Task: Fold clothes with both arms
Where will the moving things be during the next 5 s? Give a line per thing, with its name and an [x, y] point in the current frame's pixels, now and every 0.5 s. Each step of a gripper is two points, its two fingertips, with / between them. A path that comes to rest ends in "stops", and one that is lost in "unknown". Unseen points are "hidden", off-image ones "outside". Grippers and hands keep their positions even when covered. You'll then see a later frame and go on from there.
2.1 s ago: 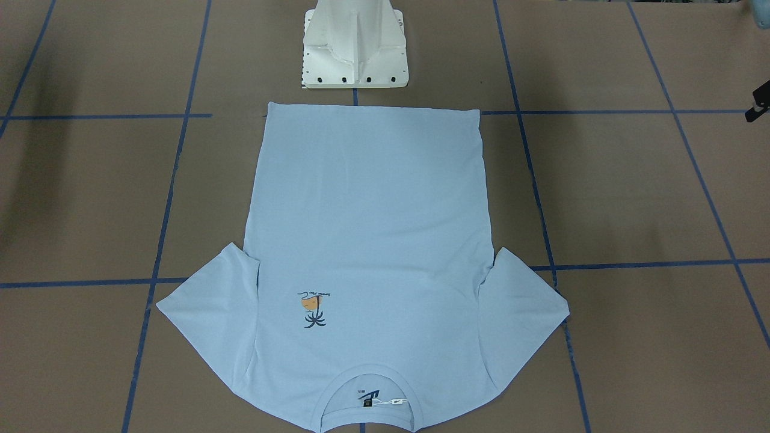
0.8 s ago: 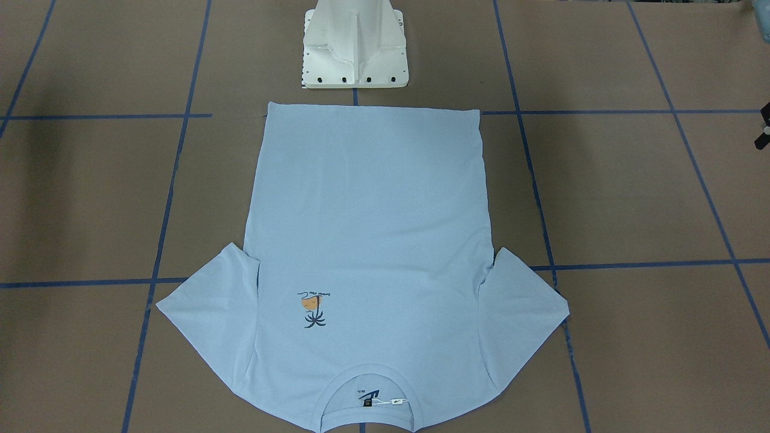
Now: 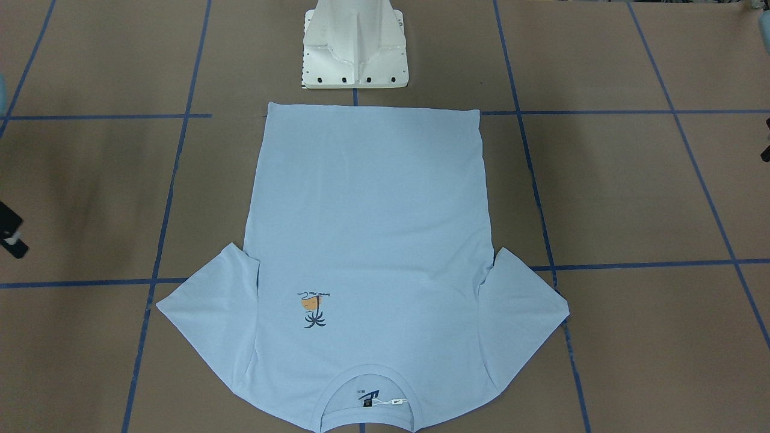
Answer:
robot's right gripper: [22, 255]/outside [154, 293]/[111, 297] [177, 303]/[149, 306] [175, 304]/[151, 306] [170, 307]/[168, 307] [192, 319]/[192, 319] [236, 308]/[236, 308] [269, 310]/[268, 309] [287, 317]/[287, 317] [301, 316]/[300, 316] [312, 310]/[309, 310]

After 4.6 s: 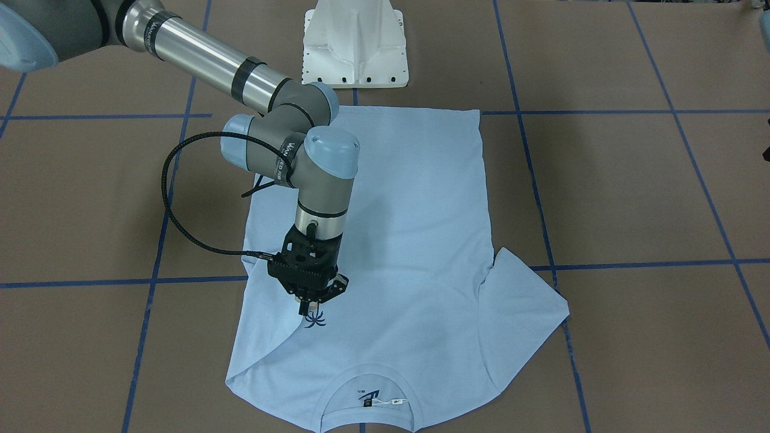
robot's left gripper: outside/[768, 161] outside/[768, 162] outside/[757, 172] [741, 243]/[683, 223] [645, 290]/[599, 278] [601, 312]/[579, 309] [583, 320]/[567, 318] [573, 314]/[558, 312] [569, 311]/[557, 310] [561, 309]/[555, 308] [538, 304]/[537, 303]
robot's right gripper: [304, 313]/[304, 313] [317, 311]/[309, 309] [329, 315]/[282, 310] [201, 305]/[137, 314] [26, 284]/outside outside stops

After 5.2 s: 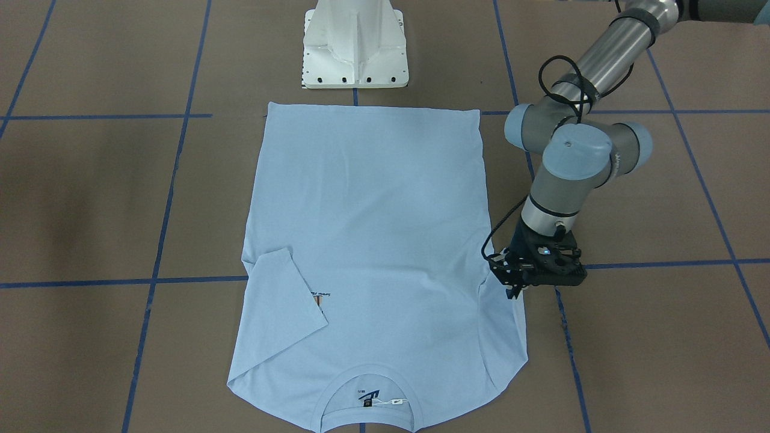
robot's left gripper: [512, 297]/[511, 297] [459, 298]/[458, 298] [442, 298]/[441, 298] [455, 283]/[426, 281] [486, 232]/[441, 223] [495, 178]/[454, 168] [490, 148]/[461, 145] [499, 135]/[474, 134] [489, 125]/[468, 123] [484, 121]/[465, 119] [481, 118]/[464, 116]
robot's right gripper: outside outside outside [9, 262]/outside [139, 201]/[86, 204] [220, 141]/[181, 139] [247, 102]/[219, 98] [254, 94]/[226, 90] stops

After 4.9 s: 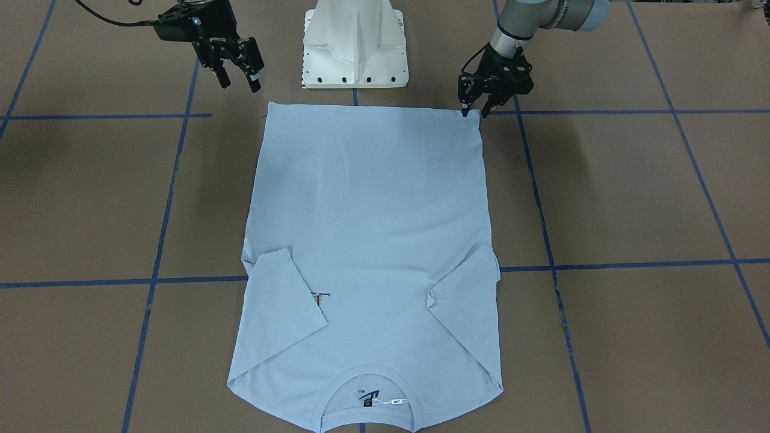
robot's left gripper: [481, 118]/[463, 116] [477, 118]/[466, 117] [471, 117]/[469, 116] [465, 112]/[464, 112] stops
robot's right gripper: [257, 92]/[229, 89] [258, 92]/[230, 88] [265, 92]/[238, 88] [281, 95]/[260, 89] [279, 102]/[260, 94] [278, 106]/[261, 100] [276, 108]/[263, 102] [275, 109]/[263, 104] [279, 110]/[268, 105] stops

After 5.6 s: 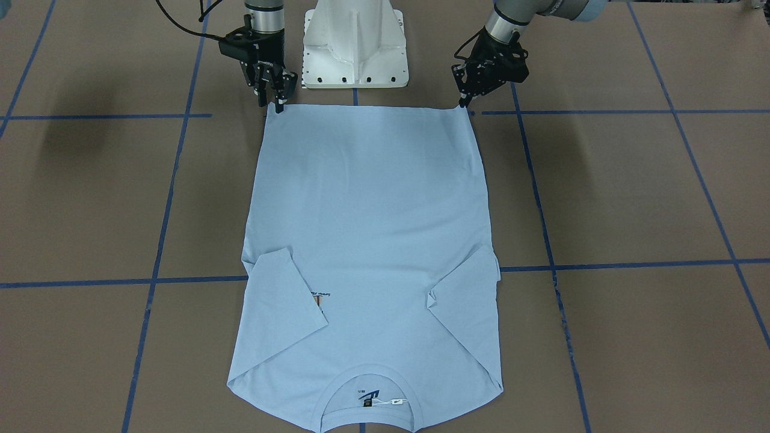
light blue T-shirt: [368, 273] [368, 273] [367, 272] [367, 272] [364, 240] [362, 204] [361, 191] [363, 215] [366, 238] [366, 245] [365, 247]
robot's left gripper: [462, 107]/[461, 107] [462, 107]/[461, 107] [462, 107]/[461, 107] [459, 104]/[459, 104] [458, 46]/[457, 46] [464, 7]/[463, 7] [473, 74]/[472, 74] [488, 161]/[488, 161] [489, 238]/[489, 238] [493, 274]/[492, 274] [495, 278]/[494, 278]
robot's right gripper: [280, 113]/[264, 107] [280, 111]/[266, 106] [275, 111]/[270, 109] [268, 108]/[267, 108] [237, 52]/[236, 51] [231, 34]/[230, 34] [232, 74]/[231, 73] [241, 164]/[240, 164] [247, 243]/[247, 243] [240, 283]/[239, 283] [236, 287]/[235, 287]

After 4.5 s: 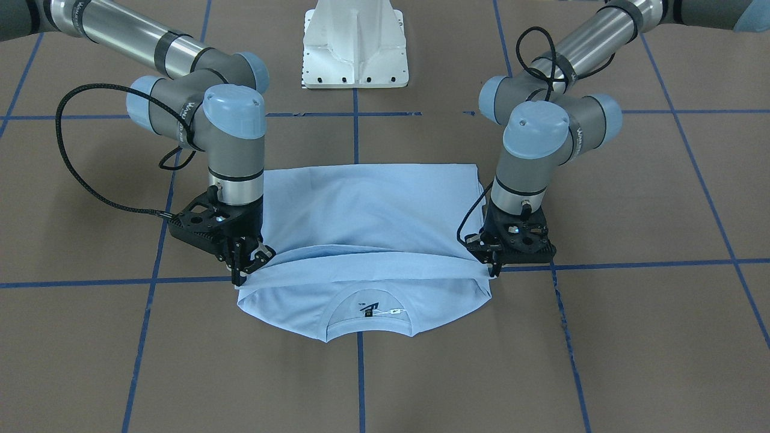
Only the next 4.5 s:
robot's left gripper: [493, 274]/[492, 274] [495, 278]/[494, 278] [495, 280]/[495, 280] [501, 280]/[493, 280] [520, 259]/[480, 254] [509, 198]/[468, 191] [490, 179]/[460, 175] [479, 177]/[462, 175] [475, 176]/[464, 175] [469, 175]/[468, 174]
robot's right gripper: [240, 283]/[239, 283] [236, 287]/[235, 287] [228, 291]/[227, 291] [231, 294]/[225, 291] [246, 290]/[208, 281] [238, 281]/[190, 275] stops

